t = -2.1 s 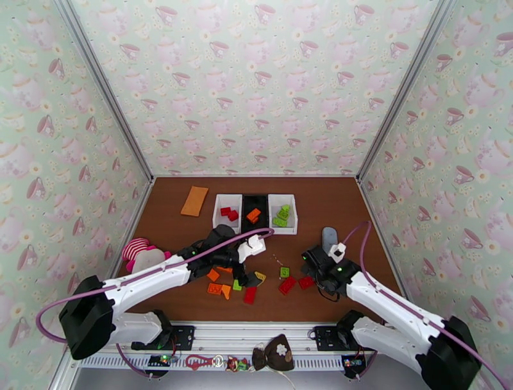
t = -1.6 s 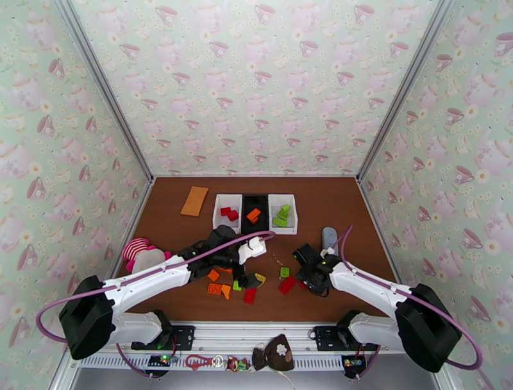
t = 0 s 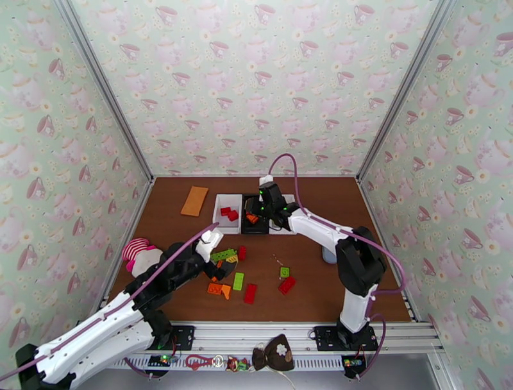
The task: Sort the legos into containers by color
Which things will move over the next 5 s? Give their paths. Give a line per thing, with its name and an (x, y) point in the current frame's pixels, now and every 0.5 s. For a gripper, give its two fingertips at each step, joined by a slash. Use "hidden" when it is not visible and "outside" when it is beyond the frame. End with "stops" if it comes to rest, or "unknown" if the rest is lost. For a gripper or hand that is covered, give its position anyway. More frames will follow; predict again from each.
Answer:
long green lego brick: (224, 256) (224, 256) (223, 257) (223, 258) (222, 258) (221, 258) (221, 257) (220, 254) (235, 233) (260, 202) (277, 209)
left gripper: (236, 258)/(229, 272) (234, 254)/(226, 269) (232, 248)/(226, 261) (231, 246)/(226, 256) (232, 251)/(225, 259) (232, 253)/(226, 262) (231, 254)/(225, 261) (229, 251)/(224, 258) (241, 234)/(237, 241) (262, 209)/(261, 216) (284, 206)/(282, 214)
right gripper: (249, 211)/(248, 203) (237, 210)/(236, 202) (235, 210)/(234, 200) (246, 216)/(245, 204) (262, 230)/(261, 217) (268, 235)/(266, 222) (271, 239)/(269, 226) (272, 239)/(270, 225) (277, 241)/(274, 227) (284, 246)/(281, 232) (289, 248)/(286, 232)

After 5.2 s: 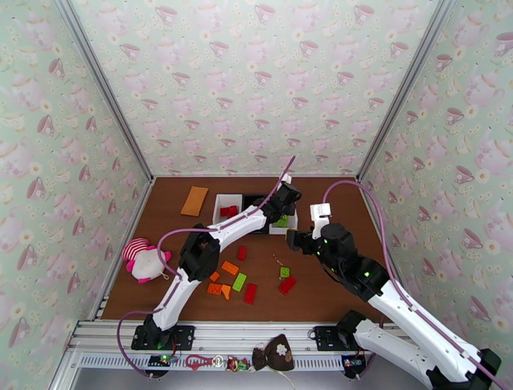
square green lego brick: (285, 273) (285, 273) (285, 273) (285, 273) (285, 273) hidden hidden hidden (274, 235) (275, 230) (275, 222)
left gripper: (293, 205)/(290, 213) (293, 204)/(289, 215) (293, 202)/(289, 215) (277, 216)/(273, 229) (257, 254)/(248, 266) (255, 272)/(244, 283) (254, 280)/(242, 291) (255, 275)/(245, 286) (256, 270)/(247, 282) (257, 264)/(249, 277) (258, 258)/(249, 271)
right gripper: (291, 249)/(288, 232) (293, 250)/(289, 233) (296, 253)/(292, 235) (287, 257)/(285, 242) (277, 271)/(278, 257) (275, 275)/(273, 263) (274, 272)/(270, 262) (274, 259)/(270, 250) (274, 246)/(271, 237) (273, 233)/(270, 224) (270, 221)/(269, 211)

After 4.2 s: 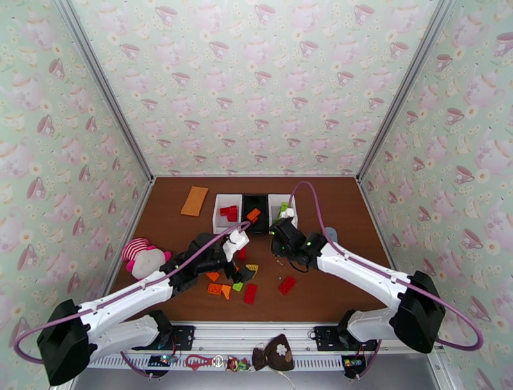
square green lego brick: (274, 235) (275, 227) (275, 218) hidden (276, 214) (276, 214) (276, 214) (276, 214) (276, 214) (276, 214) hidden
red lego brick: (242, 253) (242, 253) (242, 253) (242, 253) (242, 253) (242, 253) (242, 253) (241, 253) hidden hidden (230, 220)
left gripper: (256, 268)/(248, 280) (257, 262)/(249, 274) (258, 256)/(249, 269) (255, 246)/(247, 260) (254, 239)/(248, 252) (254, 242)/(250, 254) (252, 247)/(249, 257) (250, 248)/(247, 256) (248, 242)/(246, 250) (237, 221)/(235, 228) (236, 210)/(234, 219)
right gripper: (274, 241)/(271, 232) (272, 228)/(270, 219) (269, 216)/(268, 205) (272, 216)/(271, 203) (276, 233)/(274, 220) (278, 245)/(275, 232) (279, 247)/(275, 234) (278, 248)/(274, 234) (273, 249)/(270, 234) (258, 245)/(253, 230) (249, 241)/(243, 226)

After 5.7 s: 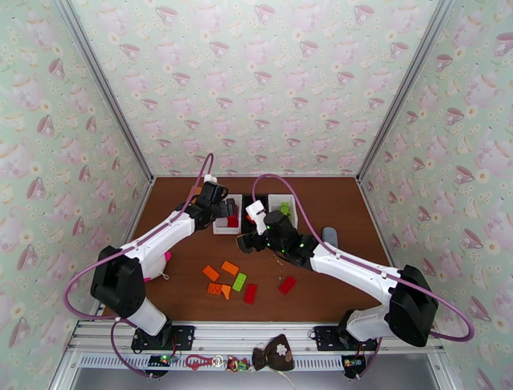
orange lego brick: (230, 268) (230, 268) (230, 268) (230, 266) (230, 264) (240, 244) (252, 220) (258, 208) stops
left gripper: (234, 203)/(232, 215) (222, 205)/(220, 217) (211, 208)/(208, 220) (212, 208)/(209, 220) (212, 208)/(209, 220) (223, 218)/(218, 231) (237, 231)/(230, 244) (242, 238)/(234, 252) (237, 239)/(229, 253) (229, 245)/(224, 258) (228, 257)/(225, 270)
right gripper: (244, 252)/(237, 238) (236, 268)/(228, 256) (228, 284)/(220, 275) (230, 280)/(222, 271) (231, 276)/(225, 268) (240, 255)/(235, 247) (250, 229)/(247, 221) (255, 217)/(254, 207) (255, 219)/(252, 208) (259, 229)/(256, 215) (261, 232)/(258, 219)

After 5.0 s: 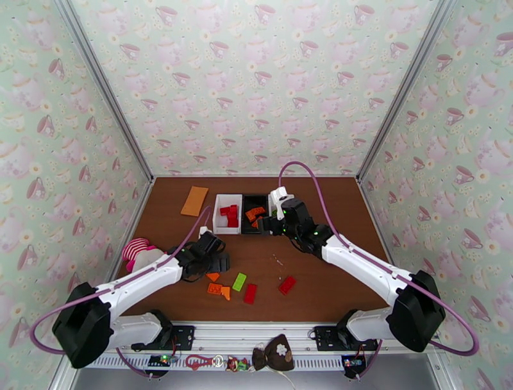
orange lego brick: (211, 273) (211, 273) (211, 274) (211, 274) hidden hidden hidden (252, 210) stops
left gripper: (228, 257)/(225, 270) (225, 266)/(220, 278) (223, 268)/(218, 278) (220, 270)/(216, 278) (229, 250)/(225, 257) (251, 218)/(248, 225) (254, 211)/(251, 220) (258, 203)/(255, 215) (230, 206)/(227, 219) (210, 207)/(209, 221) (205, 210)/(205, 224)
right gripper: (261, 232)/(258, 219) (261, 233)/(257, 220) (260, 233)/(256, 220) (259, 234)/(255, 221) (261, 234)/(257, 221) (268, 236)/(264, 221) (268, 239)/(263, 224) (268, 242)/(263, 226) (248, 276)/(242, 265) (236, 300)/(229, 288) (232, 307)/(228, 289)

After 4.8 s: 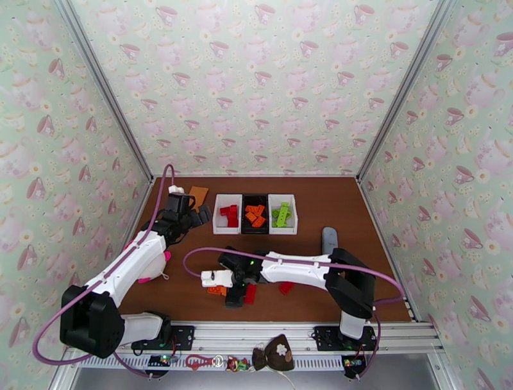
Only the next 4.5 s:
curved orange lego piece: (226, 291) (226, 291) hidden hidden hidden hidden hidden hidden (254, 214) (254, 214)
left gripper: (206, 208)/(206, 221) (205, 211)/(205, 224) (205, 212)/(205, 225) (212, 218)/(211, 231) (224, 228)/(220, 242) (235, 238)/(230, 252) (243, 244)/(236, 260) (246, 246)/(238, 262) (243, 242)/(237, 257) (236, 254)/(231, 269)
right gripper: (235, 305)/(229, 289) (232, 307)/(228, 289) (231, 303)/(228, 290) (235, 285)/(233, 276) (245, 259)/(241, 250) (254, 233)/(250, 224) (255, 219)/(252, 211) (252, 217)/(248, 207) (252, 220)/(247, 207) (258, 236)/(252, 223)

